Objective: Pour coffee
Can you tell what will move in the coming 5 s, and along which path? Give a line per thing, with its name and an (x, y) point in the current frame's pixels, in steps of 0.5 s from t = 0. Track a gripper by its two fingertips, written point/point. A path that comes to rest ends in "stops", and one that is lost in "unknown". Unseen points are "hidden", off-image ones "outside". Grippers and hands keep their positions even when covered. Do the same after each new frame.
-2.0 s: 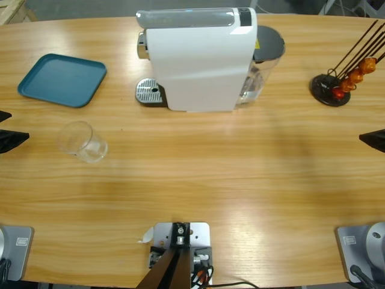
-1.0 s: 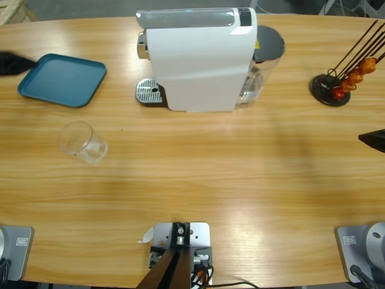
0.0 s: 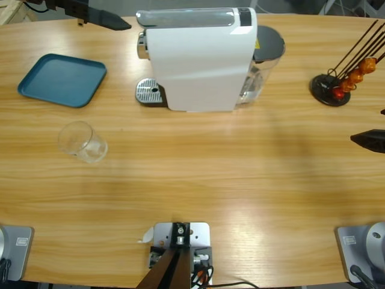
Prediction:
silver coffee machine lever: (185, 19) (185, 19) (201, 14) (217, 10) (230, 6) stops
robot's left gripper: (119, 13)/outside (127, 11)/(128, 10) (128, 7)/(128, 7) outside outside (50, 37)/(66, 81) (36, 90)/(48, 136) (40, 91)/(52, 135) (44, 93)/(57, 136) stops
robot's right gripper: (373, 136)/outside (373, 136)/outside (373, 136)/outside (373, 136)/outside (373, 135)/outside outside (370, 70)/outside (363, 71)/(382, 73) (365, 63)/(384, 65) (370, 63)/(384, 64) (369, 63)/(384, 64)

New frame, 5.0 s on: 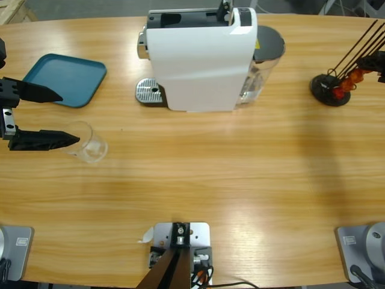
orange coffee capsule: (368, 66) (368, 66) (368, 66) (369, 63) (366, 53) (350, 35) (334, 18) (302, 7) (244, 7) (186, 7) (165, 11)
robot's left gripper: (44, 94)/(57, 136) (44, 94)/(57, 136) (44, 94)/(57, 136) (44, 94)/(57, 136) (45, 94)/(57, 136) (46, 96)/(58, 138) (46, 96)/(59, 138) (26, 94)/(38, 142) (24, 93)/(35, 142) stops
robot's right gripper: (369, 63)/(384, 64) (366, 64)/outside (376, 69)/(376, 69) (378, 67)/(378, 67) outside outside outside outside (156, 4)/(156, 4) outside (178, 10)/(178, 10)

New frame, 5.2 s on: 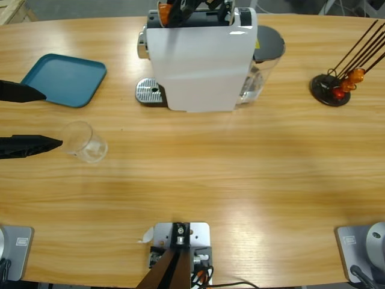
silver coffee machine lever: (230, 6) (230, 6) (230, 6) (230, 6) (230, 6) (229, 6) (224, 5) (218, 5) (204, 6) (188, 7) (184, 11)
robot's left gripper: (23, 93)/(35, 140) (24, 95)/(36, 142) (24, 95)/(36, 142) (25, 97)/(36, 147) (31, 109)/(39, 161) (35, 114)/(43, 165) (37, 120)/(45, 170) (38, 121)/(46, 171) (38, 121)/(46, 172) (31, 129)/(39, 181) (31, 129)/(39, 181)
robot's right gripper: (181, 9)/(181, 9) (177, 33)/outside (149, 27)/(152, 16) (231, 50)/(231, 50) outside outside outside outside outside outside outside

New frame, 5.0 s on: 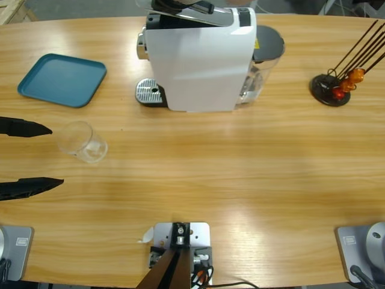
clear glass cup: (83, 142) (83, 142) (83, 142) (83, 142) (83, 142) (83, 142) (83, 142) (83, 142) (83, 142) (91, 136) (104, 126)
silver coffee machine lever: (184, 11) (184, 15) (185, 19) stops
robot's left gripper: (31, 129)/(39, 181) (31, 129)/(39, 181) (32, 129)/(39, 181) (31, 129)/(39, 181) (10, 119)/(27, 162) (15, 124)/(34, 163) (35, 129)/(52, 163) (46, 123)/(66, 158) (52, 124)/(69, 162) (66, 138)/(71, 151) (60, 124)/(76, 159)
robot's right gripper: outside (165, 10)/(165, 10) (163, 25)/(163, 25) (153, 11)/(204, 11) (241, 92)/(267, 59) (266, 151)/(288, 116) (250, 143)/(273, 110) (247, 130)/(271, 104) (245, 129)/(268, 105) (245, 128)/(268, 104) (245, 125)/(268, 102)

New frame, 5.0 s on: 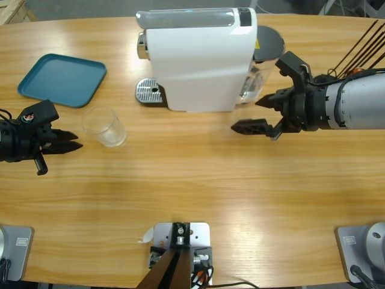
clear glass cup: (104, 126) (104, 126) (104, 126) (104, 126) (104, 126) (103, 126) (101, 118) (99, 71) (118, 71) (134, 74) (141, 74)
robot's left gripper: (60, 124)/(76, 159) (70, 113)/(89, 145) (80, 103)/(100, 133) (88, 106)/(107, 134) (92, 115)/(107, 135) (97, 120)/(107, 134) (93, 120)/(99, 133) (89, 61)/(96, 76) (115, 59)/(119, 73) (132, 60)/(135, 74) (137, 63)/(140, 77)
robot's right gripper: (245, 125)/(268, 102) (247, 123)/(270, 100) (248, 122)/(272, 99) (249, 121)/(273, 98) (251, 119)/(275, 97) (251, 118)/(275, 97) (251, 118)/(275, 97) (254, 118)/(278, 98) (253, 109)/(277, 91) stops

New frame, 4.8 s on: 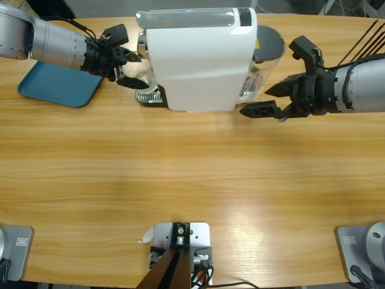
robot's left gripper: (135, 62)/(138, 76) (137, 58)/(142, 84) (136, 56)/(143, 88) (128, 53)/(136, 86) (80, 85)/(92, 121) (57, 109)/(76, 140) (57, 112)/(77, 141) stops
robot's right gripper: (254, 108)/(278, 91) (254, 108)/(278, 91) (251, 106)/(275, 89) (257, 105)/(273, 94) outside outside outside outside (254, 2)/(254, 2) (256, 7)/(256, 7) (256, 7)/(256, 7)

